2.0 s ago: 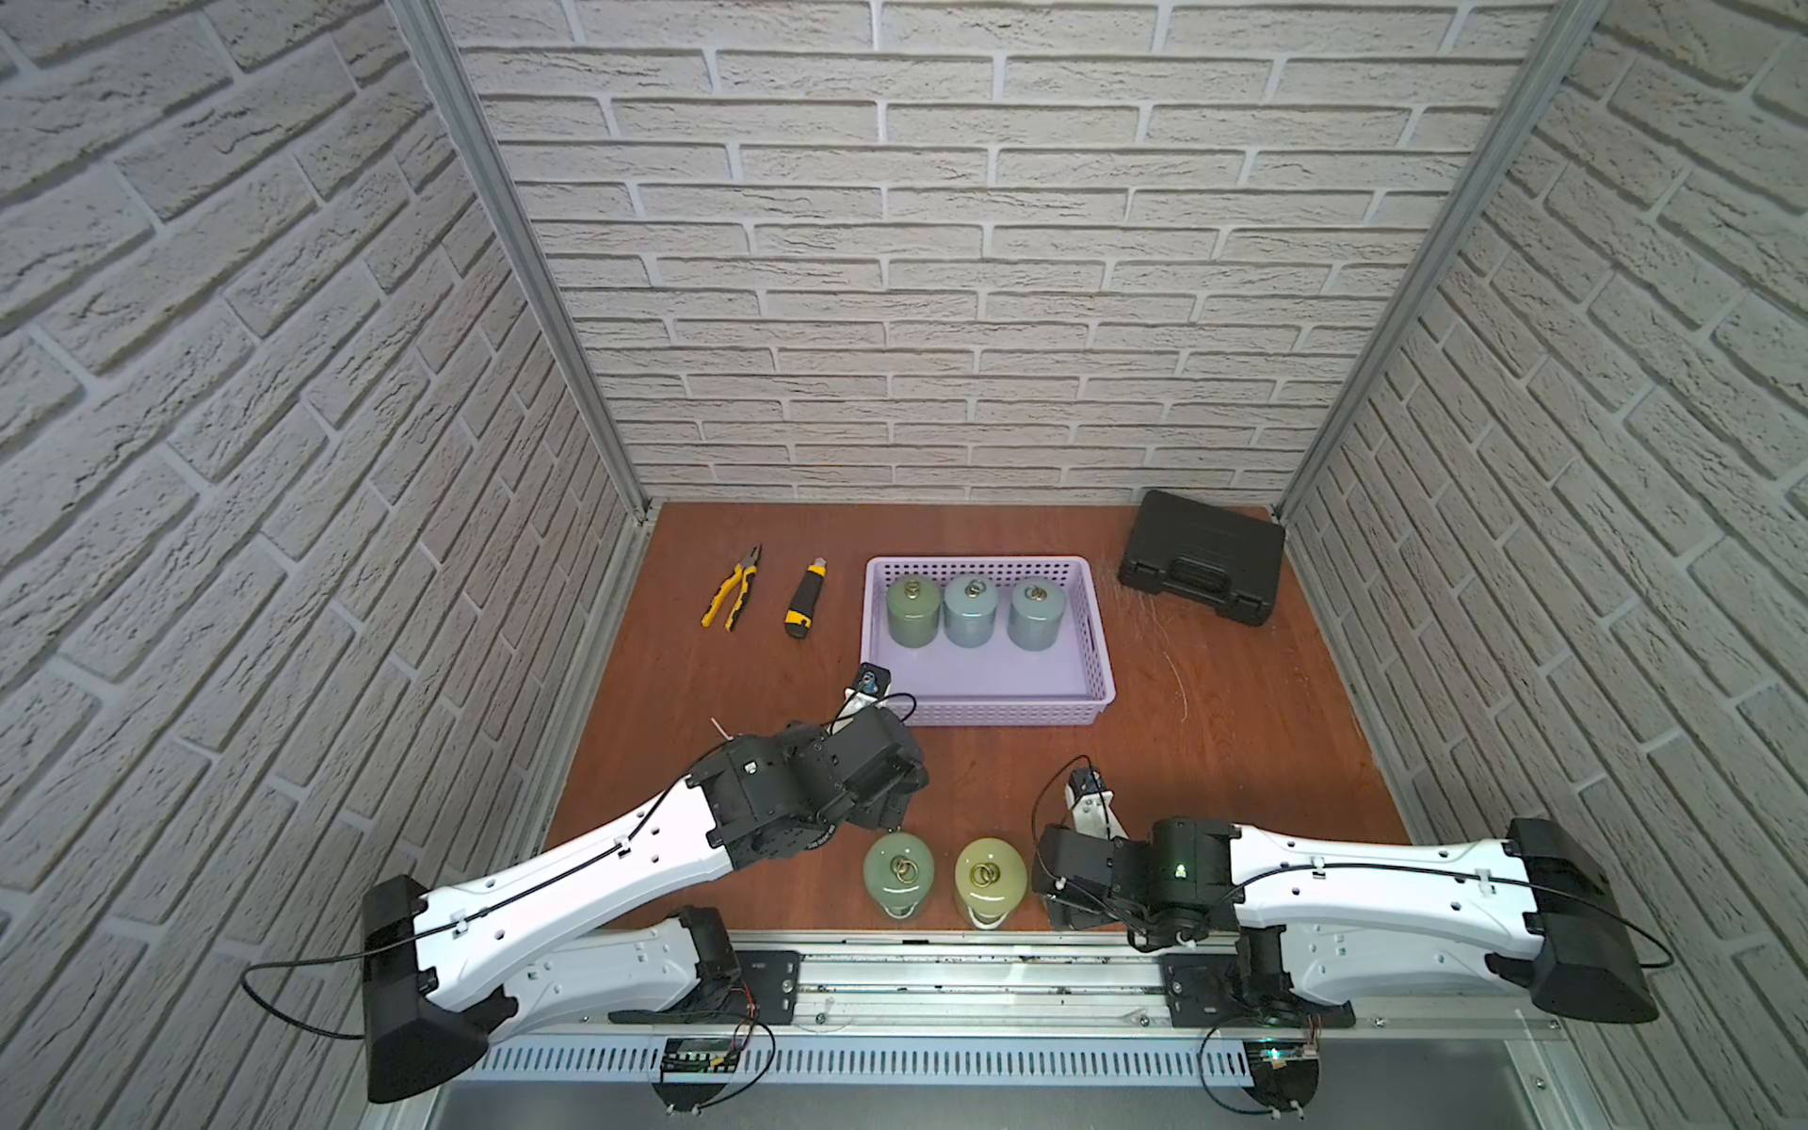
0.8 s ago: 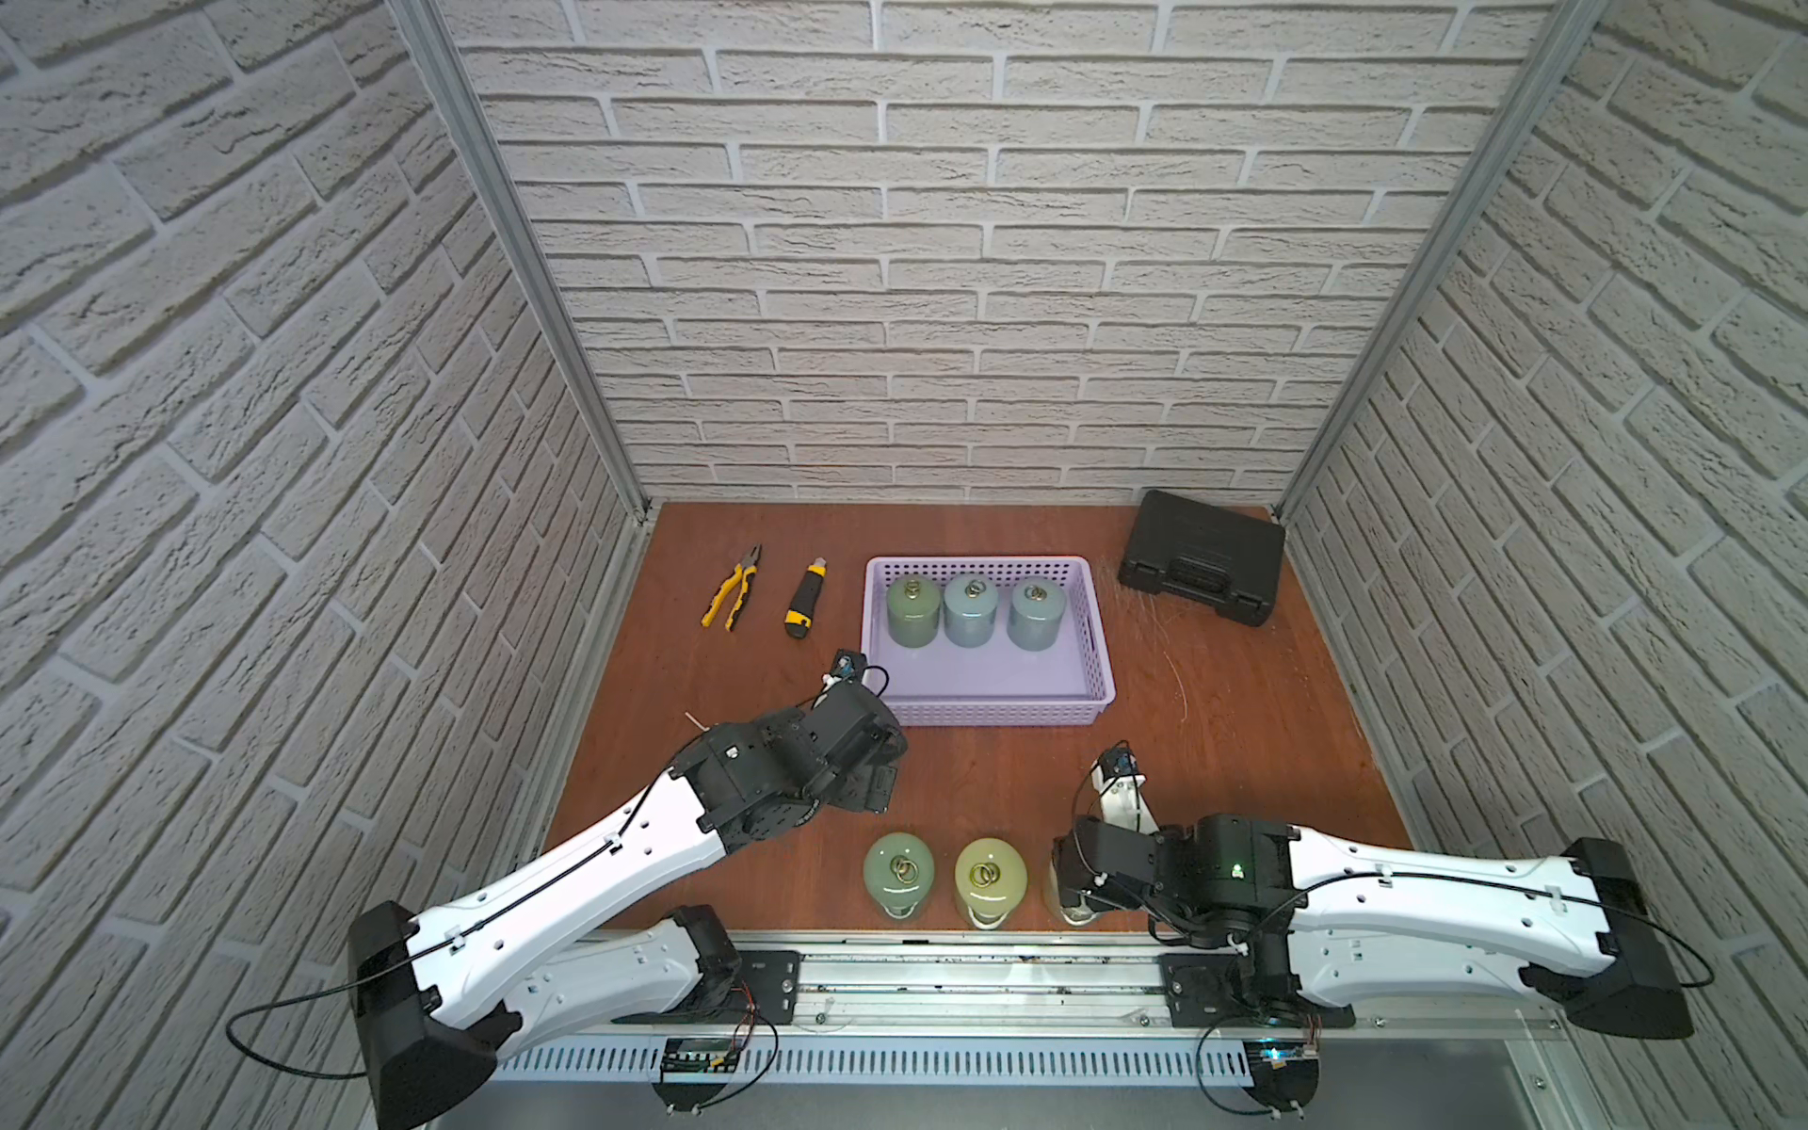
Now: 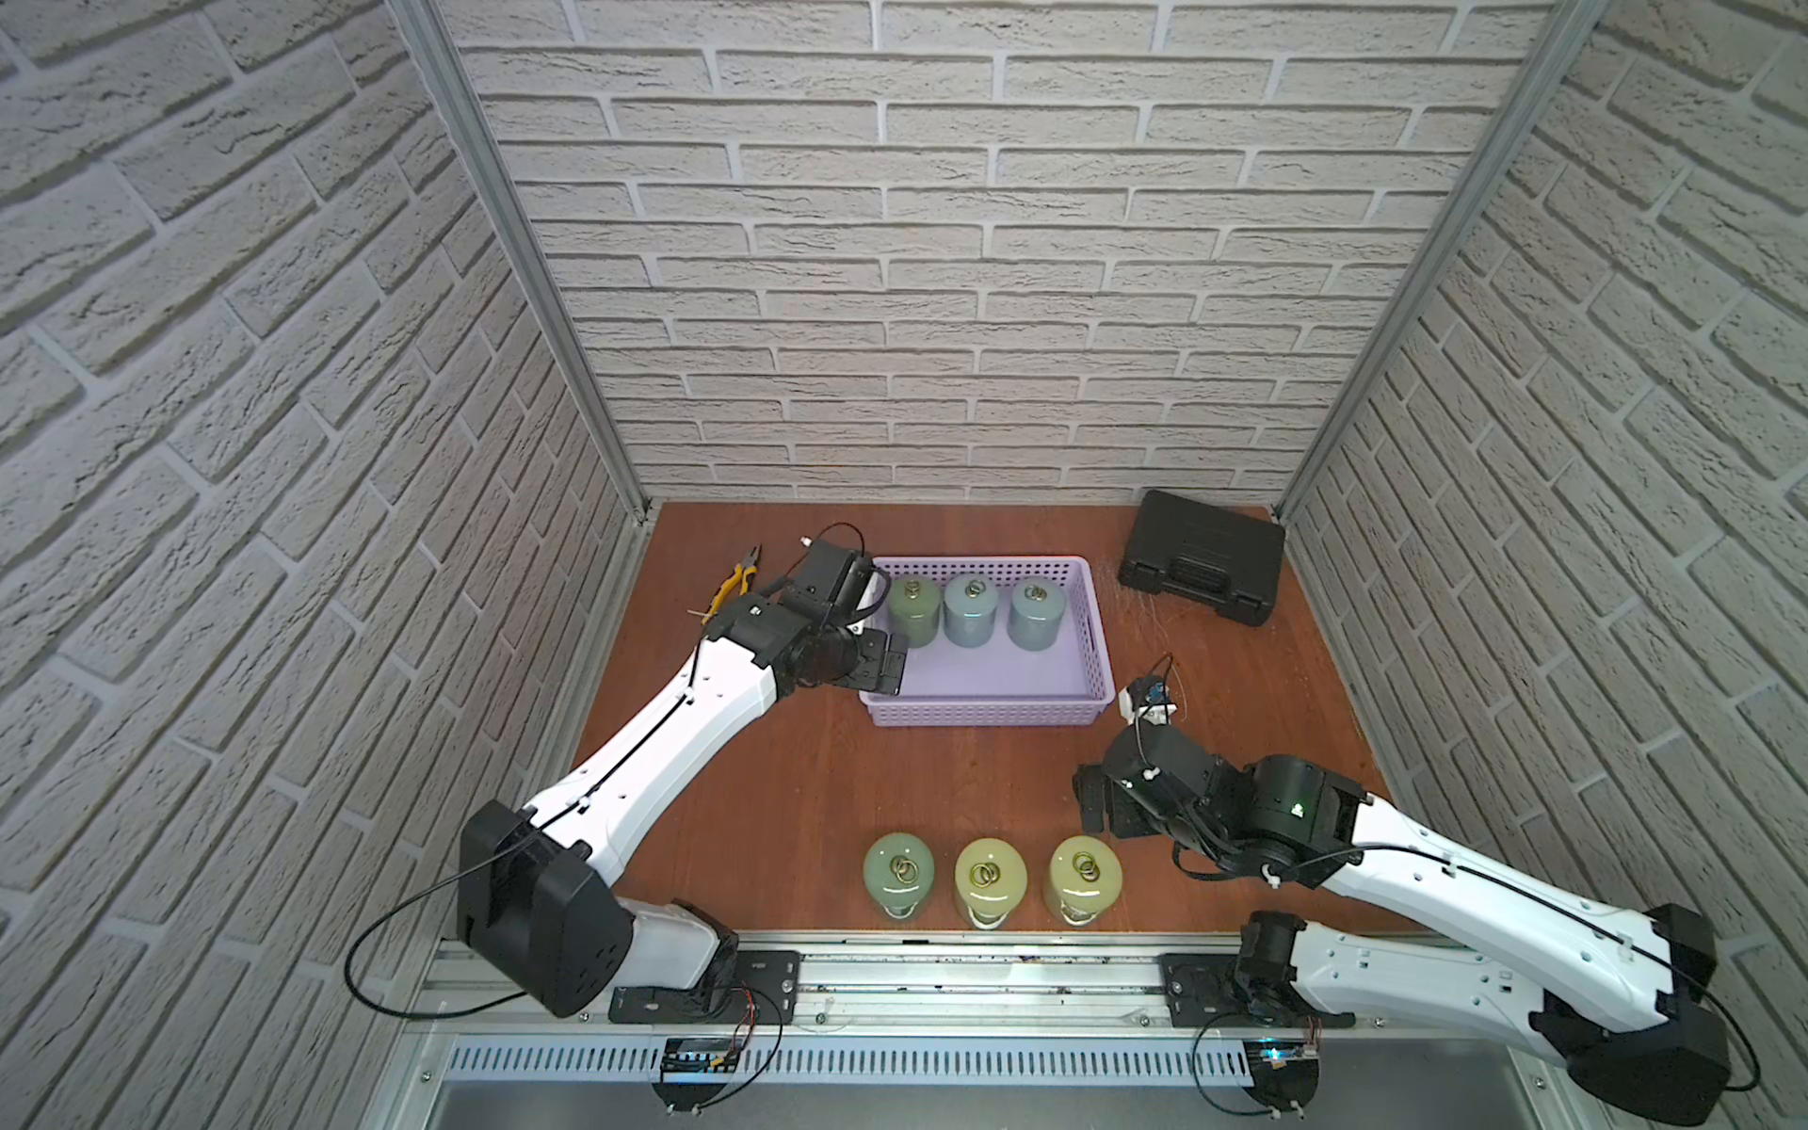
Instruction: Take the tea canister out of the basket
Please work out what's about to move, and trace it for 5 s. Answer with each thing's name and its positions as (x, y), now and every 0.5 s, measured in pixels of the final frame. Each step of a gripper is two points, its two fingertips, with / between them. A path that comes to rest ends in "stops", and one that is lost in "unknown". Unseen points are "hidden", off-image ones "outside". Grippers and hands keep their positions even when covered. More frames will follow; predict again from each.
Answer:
green tea canister: (912, 610) (912, 610) (912, 610) (912, 610) (912, 610) (912, 610) (912, 610) (910, 608) (908, 586) (920, 611) (940, 646)
robot's left gripper: (826, 656)/(899, 667) (853, 592)/(917, 613) (869, 581)/(927, 608) (879, 579)/(933, 606) (884, 591)/(937, 616) (889, 593)/(939, 617) (892, 597)/(937, 618) (890, 595)/(936, 616) (886, 569)/(936, 589) (893, 592)/(945, 619) (917, 623)/(971, 656)
robot's right gripper: (1076, 783)/(1154, 775) (1065, 774)/(1140, 752) (1059, 774)/(1131, 743) (1055, 768)/(1127, 737) (1057, 765)/(1129, 736) (1058, 765)/(1130, 736) (1061, 765)/(1134, 736) (1063, 761)/(1138, 735) (1069, 759)/(1145, 738) (1080, 759)/(1157, 745) (1084, 759)/(1162, 753)

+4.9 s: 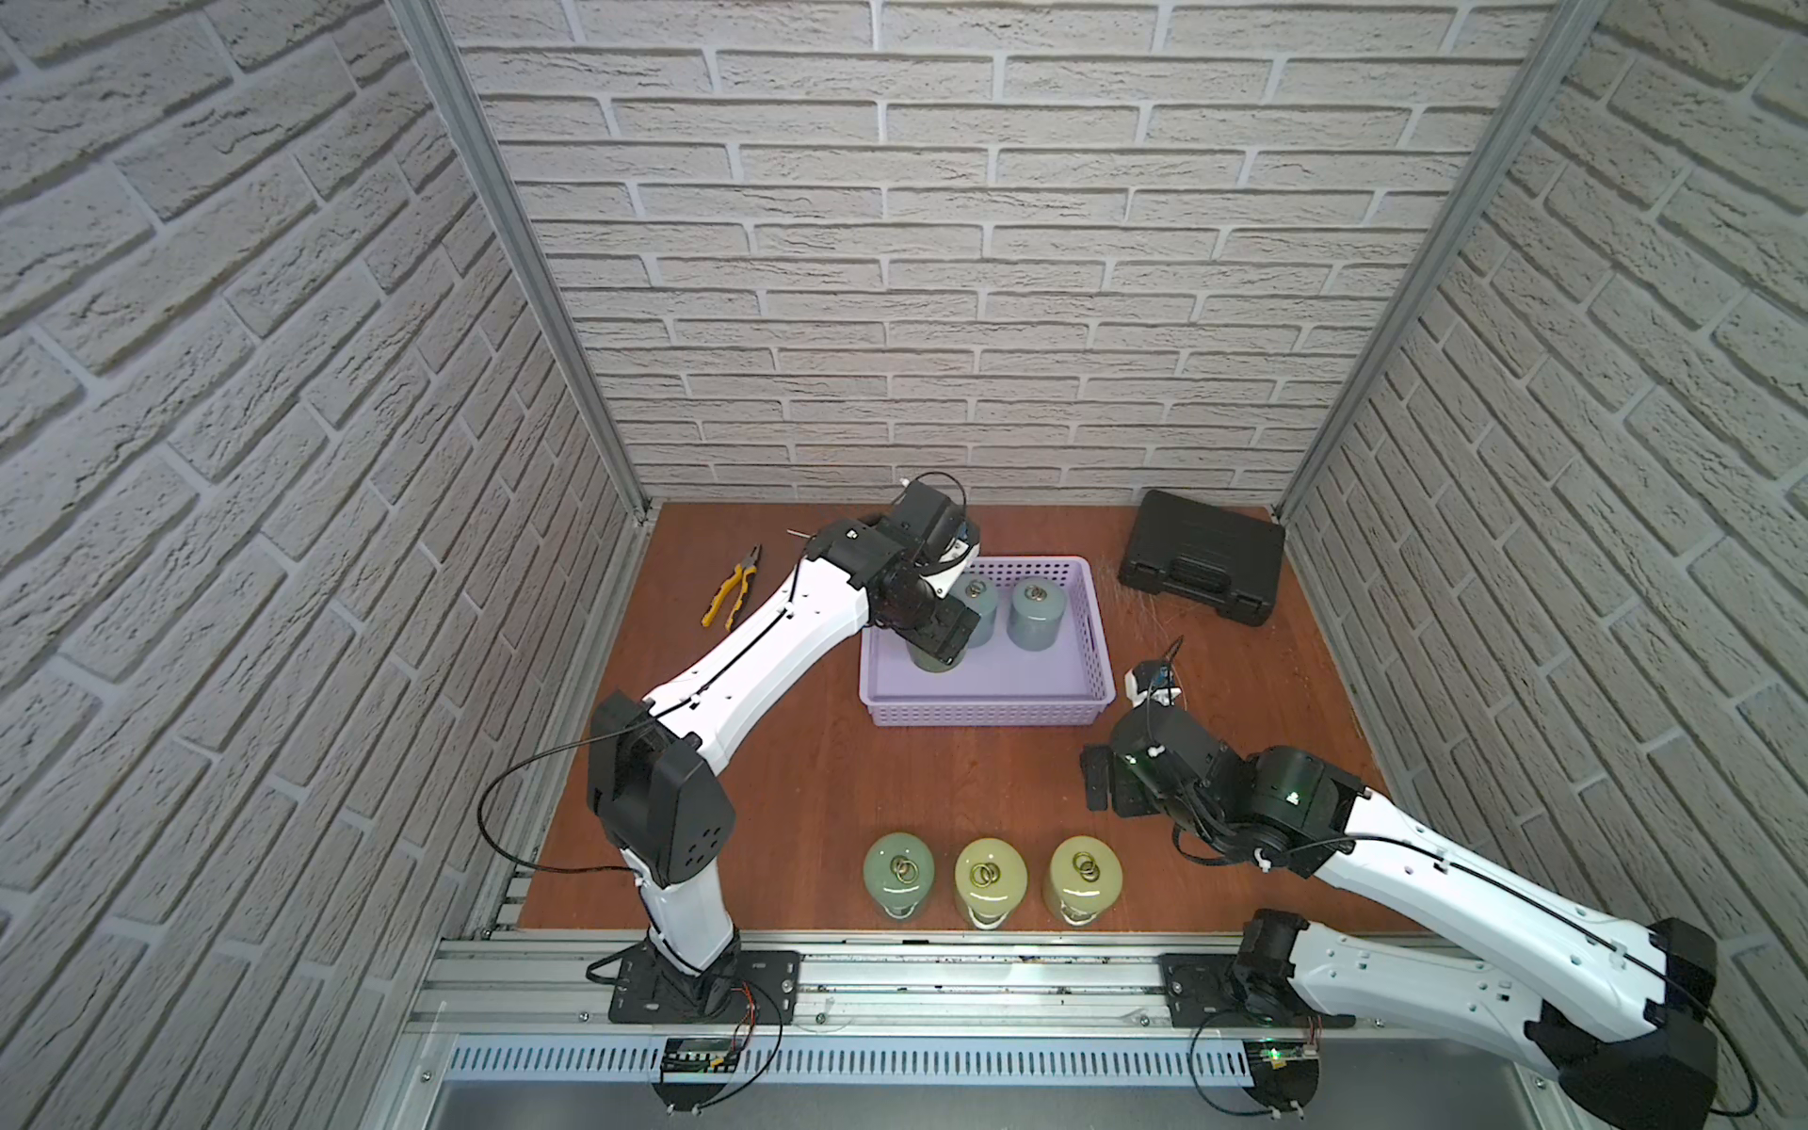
green tea canister: (935, 636) (960, 686) (980, 720) (988, 746) (995, 768) (996, 777) stops
robot's left gripper: (910, 614)/(964, 645) (934, 659)/(988, 696) (955, 691)/(1007, 732) (969, 722)/(1019, 768) (970, 744)/(1019, 791) (974, 755)/(1021, 802) (971, 766)/(1019, 812) (974, 768)/(1021, 813) (972, 765)/(1027, 816) (973, 735)/(1034, 783) (922, 699)/(992, 733)
robot's right gripper: (1083, 759)/(1162, 752) (1089, 757)/(1168, 753) (1104, 756)/(1184, 758) (1116, 759)/(1197, 763) (1118, 759)/(1199, 763) (1119, 761)/(1200, 765) (1121, 762)/(1202, 767) (1121, 762)/(1202, 767) (1121, 762)/(1202, 766) (1098, 745)/(1177, 737) (1061, 681)/(1131, 674)

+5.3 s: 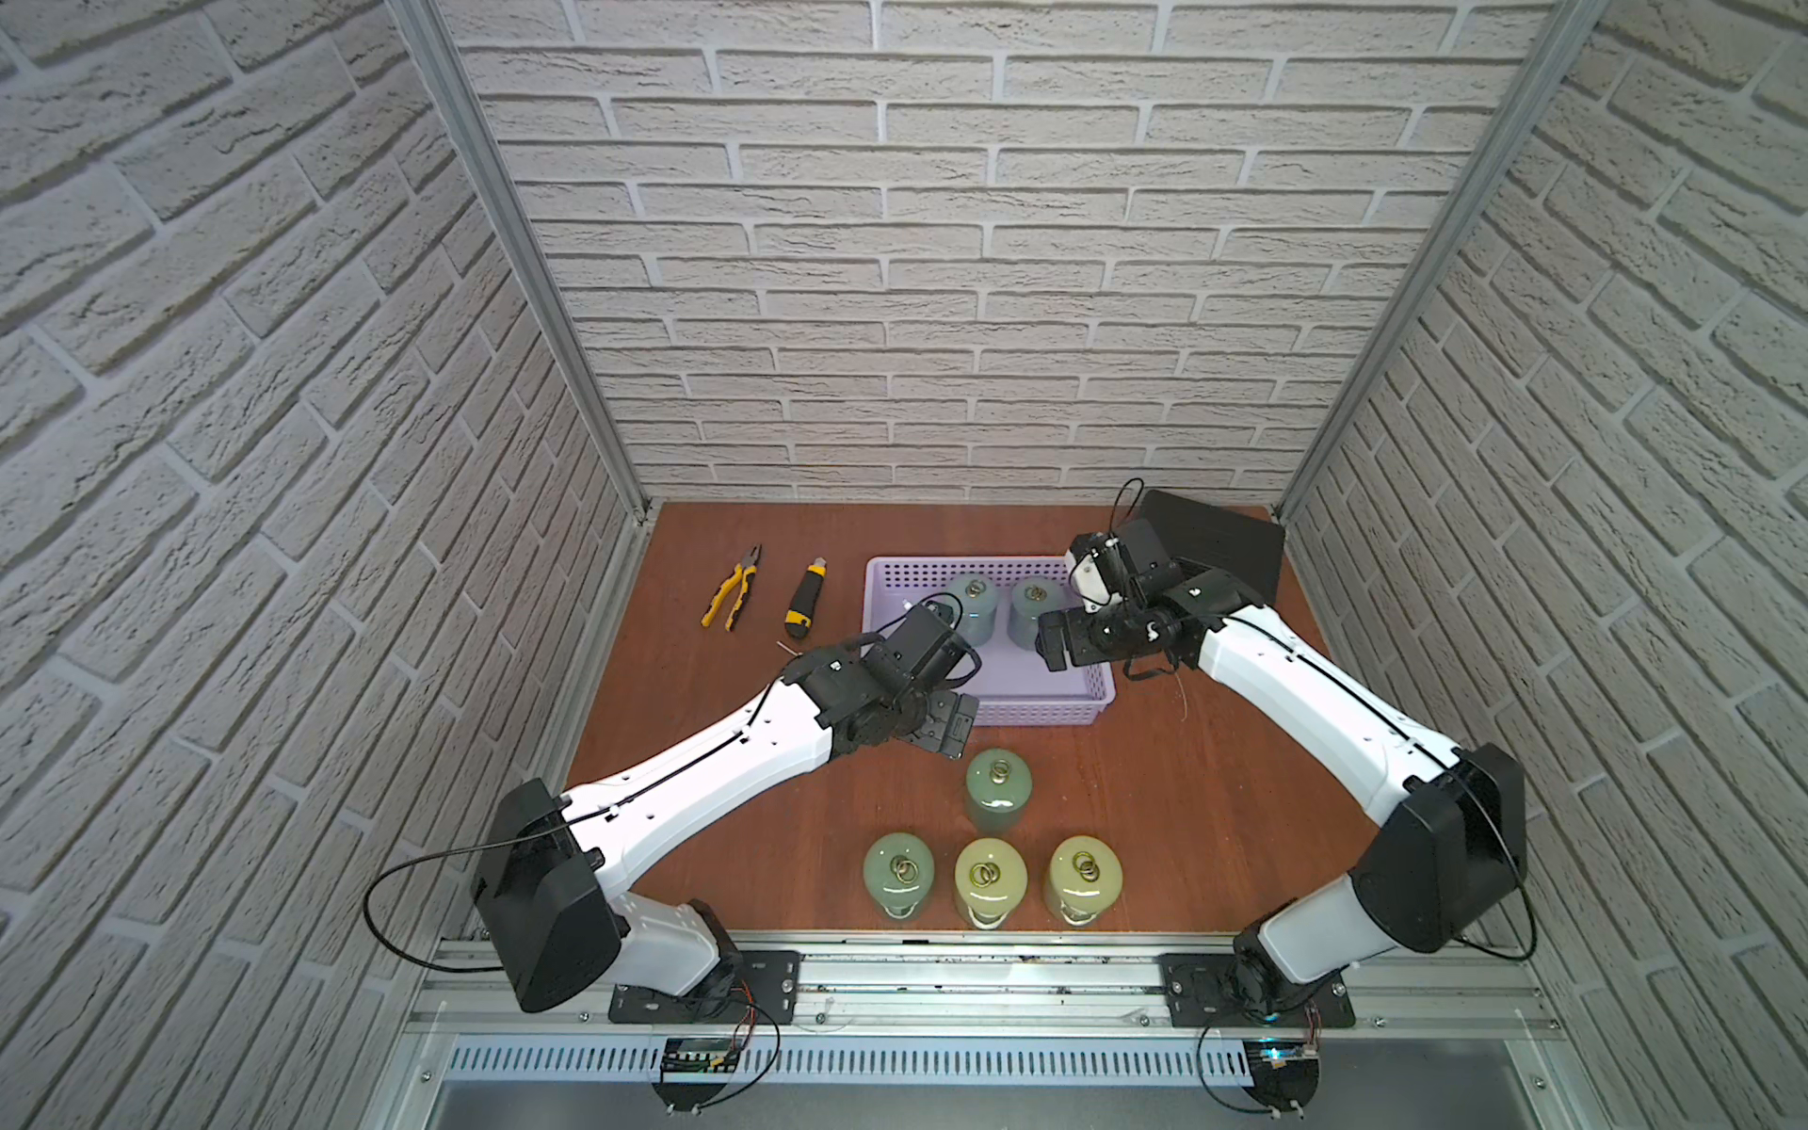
blue-grey tea canister: (1037, 613) (1037, 613) (1037, 613) (1037, 613) (1037, 613) (1041, 609) (1057, 605) (1078, 632) (1100, 673) (1109, 723) (1104, 759)
robot's left gripper: (889, 697)/(962, 722) (874, 695)/(947, 715) (866, 697)/(940, 713) (854, 703)/(929, 715) stops
robot's right gripper: (1040, 646)/(1106, 634) (1026, 626)/(1085, 608) (1015, 613)/(1071, 594) (1009, 614)/(1063, 596) (1013, 612)/(1060, 597) (1017, 614)/(1066, 601) (1035, 596)/(1088, 585) (1055, 623)/(1112, 613) (1081, 668)/(1141, 655) (1094, 727)/(1155, 713) (1085, 761)/(1146, 744)

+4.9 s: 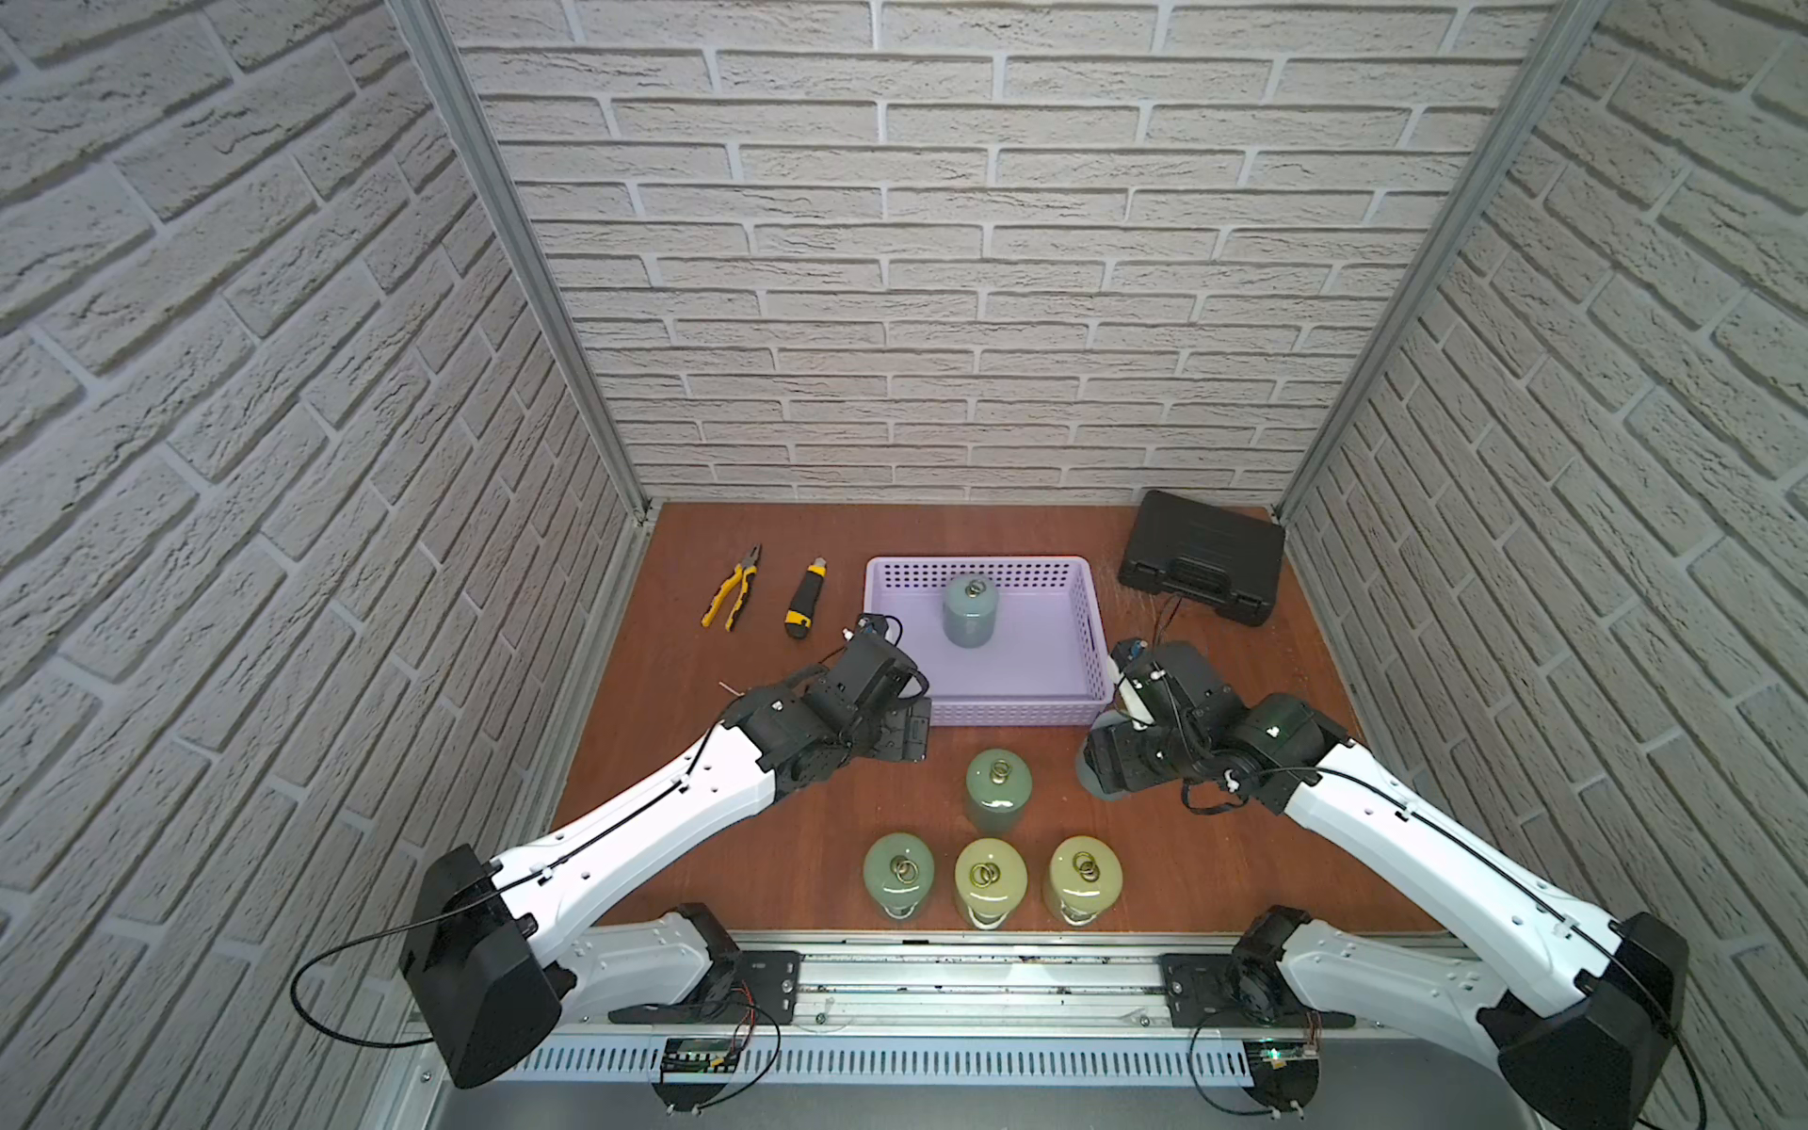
blue-grey tea canister: (1107, 757) (1093, 766) (1085, 777) stops
robot's left gripper: (844, 711)/(919, 718) (843, 711)/(918, 718) (842, 710)/(917, 717) (841, 710)/(916, 716) (840, 710)/(916, 716) (840, 710)/(915, 716) (835, 705)/(910, 711) (858, 658)/(932, 668) (883, 616)/(954, 620) (899, 602)/(968, 603) (918, 597)/(983, 598)
robot's right gripper: (1088, 756)/(1149, 739) (1069, 762)/(1129, 744) (1059, 774)/(1120, 758) (1049, 779)/(1108, 763) (1047, 787)/(1106, 772) (1047, 790)/(1106, 777) (1046, 788)/(1116, 774) (1049, 769)/(1120, 756) (1061, 755)/(1135, 743) (1077, 746)/(1153, 736) (1086, 746)/(1163, 736)

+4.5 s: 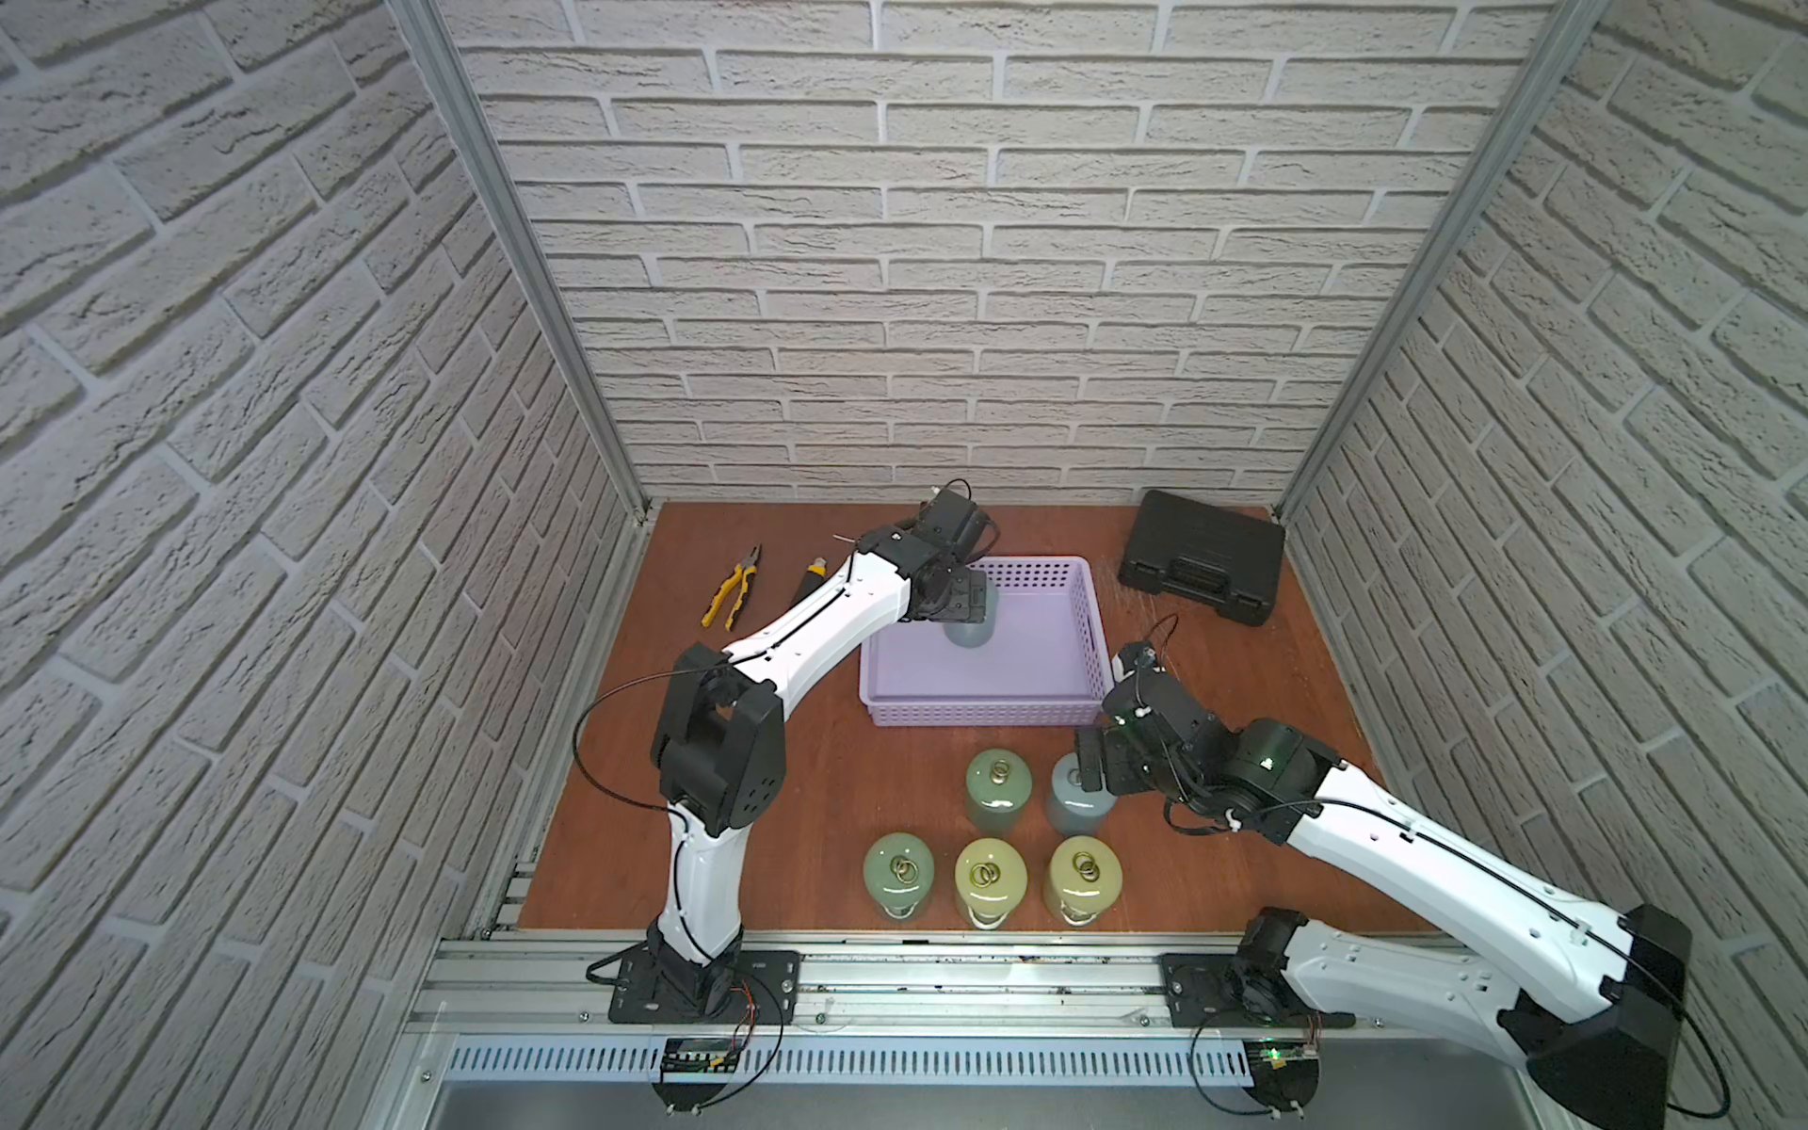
blue-grey tea canister: (969, 610) (969, 610) (969, 610) (969, 610) (969, 610) (968, 610) (964, 611) (955, 616) (936, 655) (924, 700) (916, 738)
robot's left gripper: (899, 602)/(968, 603) (918, 597)/(983, 598) (934, 600)/(997, 604) (941, 602)/(1003, 609) (945, 603)/(999, 609) (945, 602)/(998, 609) (941, 597)/(995, 605) (925, 598)/(983, 612) (905, 636)/(965, 657) (896, 674)/(956, 701) (889, 707)/(947, 740)

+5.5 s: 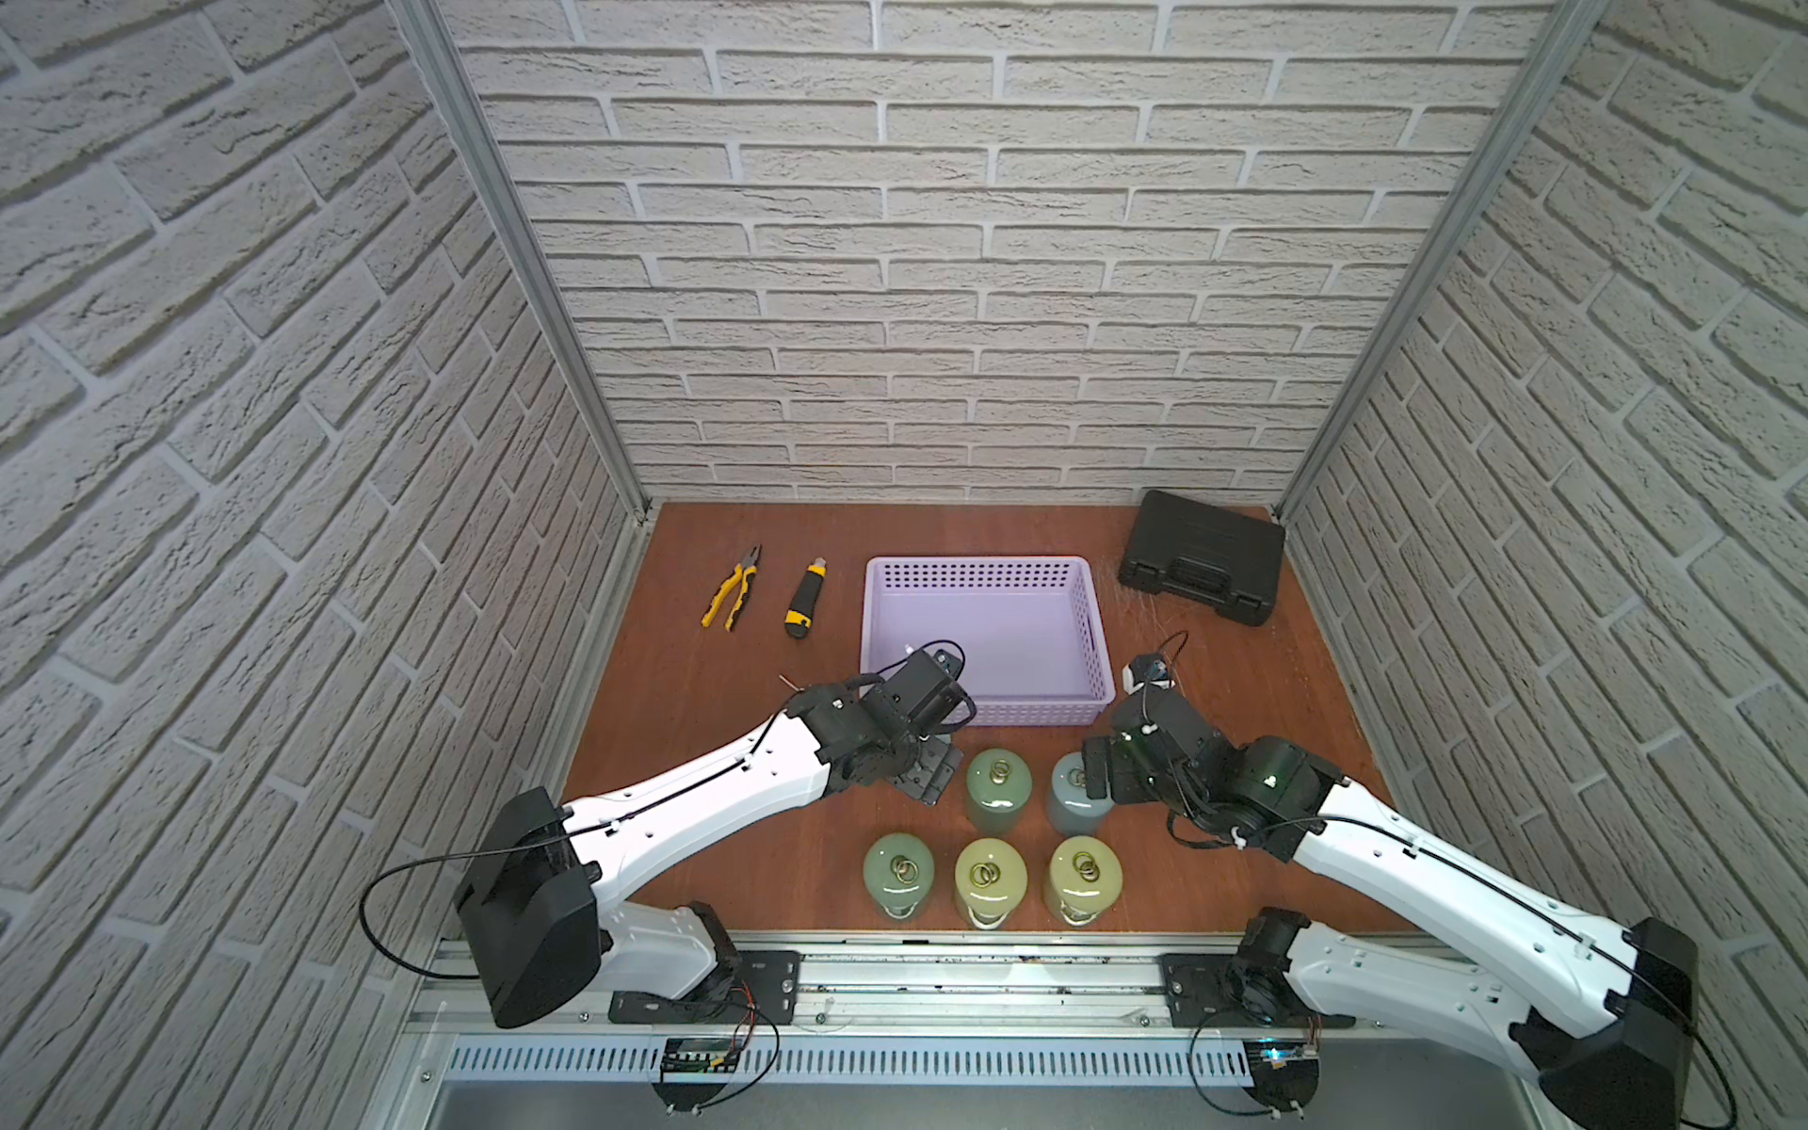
robot's left gripper: (886, 732)/(942, 767) (880, 745)/(936, 778) (883, 744)/(939, 777) (882, 756)/(937, 788) (883, 763)/(938, 794) (878, 759)/(943, 792) (876, 728)/(944, 759) (835, 691)/(910, 710) (766, 697)/(844, 699) (671, 688)/(749, 679) (690, 669)/(759, 669)
robot's right gripper: (1083, 753)/(1159, 746) (1083, 753)/(1159, 746) (1082, 752)/(1158, 746) (1082, 752)/(1158, 746) (1082, 752)/(1158, 746) (1082, 752)/(1158, 746) (1084, 751)/(1161, 743) (1096, 738)/(1174, 726) (1123, 724)/(1202, 715) (1175, 699)/(1255, 705) (1168, 671)/(1242, 675)

